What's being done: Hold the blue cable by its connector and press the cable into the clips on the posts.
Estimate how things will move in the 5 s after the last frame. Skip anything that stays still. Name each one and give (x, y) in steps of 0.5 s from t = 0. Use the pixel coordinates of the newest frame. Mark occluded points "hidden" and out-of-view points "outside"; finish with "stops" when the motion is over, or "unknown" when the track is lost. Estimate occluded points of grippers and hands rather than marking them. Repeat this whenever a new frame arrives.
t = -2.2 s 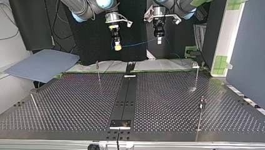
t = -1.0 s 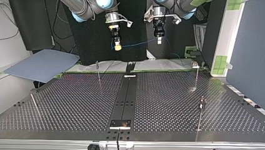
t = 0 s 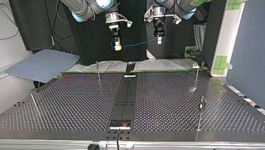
blue cable with connector: (152, 40) (152, 40) (152, 40) (152, 40) (152, 40) (152, 40) (153, 38) (153, 36) (154, 36) (155, 42) (155, 52)
robot's left gripper: (159, 43) (159, 43) (159, 43) (159, 43) (159, 43) (160, 43) (160, 43) (159, 37) (158, 39) (160, 46) (166, 55)
robot's right gripper: (118, 47) (118, 47) (118, 47) (118, 47) (118, 47) (120, 45) (121, 44) (121, 44) (121, 42) (124, 49) (121, 57)

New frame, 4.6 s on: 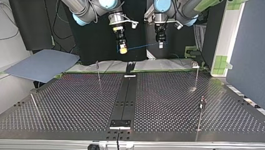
blue cable with connector: (155, 44) (155, 54) (158, 62) (165, 66) (172, 71) (179, 77) (185, 82) (190, 89) (193, 93) stops
robot's left gripper: (161, 48) (166, 57) (176, 68) (187, 72) (191, 73) (200, 81) (215, 92) (227, 104) (223, 106) (222, 109) (222, 115)
robot's right gripper: (124, 51) (121, 59) (120, 64) (122, 70) (128, 77) (132, 78) (135, 81) (136, 83) (136, 84) (135, 85) (134, 86)

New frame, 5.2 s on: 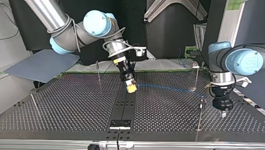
blue cable with connector: (194, 93) (192, 98) (191, 103) (190, 104) (190, 104) (190, 104) (189, 104) (188, 106) (187, 108) stops
robot's left gripper: (224, 116) (225, 119) (227, 124) (222, 125) (224, 124) (228, 121) (222, 117) (219, 108) (211, 95) (209, 90) (210, 89)
robot's right gripper: (133, 87) (126, 93) (121, 97) (119, 101) (120, 107) stops

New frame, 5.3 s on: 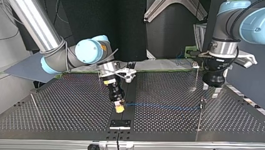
robot's left gripper: (211, 92) (208, 94) (205, 92) (206, 91) (204, 90) (205, 89) (204, 89) (198, 90) (185, 101) (177, 99) (186, 102)

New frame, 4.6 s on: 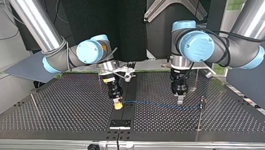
robot's left gripper: (179, 99) (187, 103) (185, 108) (182, 111) (184, 115) (184, 115) (184, 116) (185, 114) (185, 114) stops

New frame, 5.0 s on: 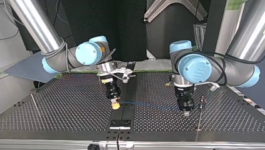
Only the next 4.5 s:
blue cable with connector: (183, 110) (183, 109) (179, 100) (173, 91) (171, 87) (169, 83) (167, 79) (165, 77) (164, 76) (162, 75)
robot's left gripper: (187, 115) (185, 113) (177, 104) (166, 95) (161, 86) (153, 78) (146, 72) (140, 67) (137, 65) (134, 62)
robot's right gripper: (117, 103) (117, 101) (116, 91) (112, 80) (110, 72) (107, 66) (104, 61) (100, 59) (98, 53) (95, 52)

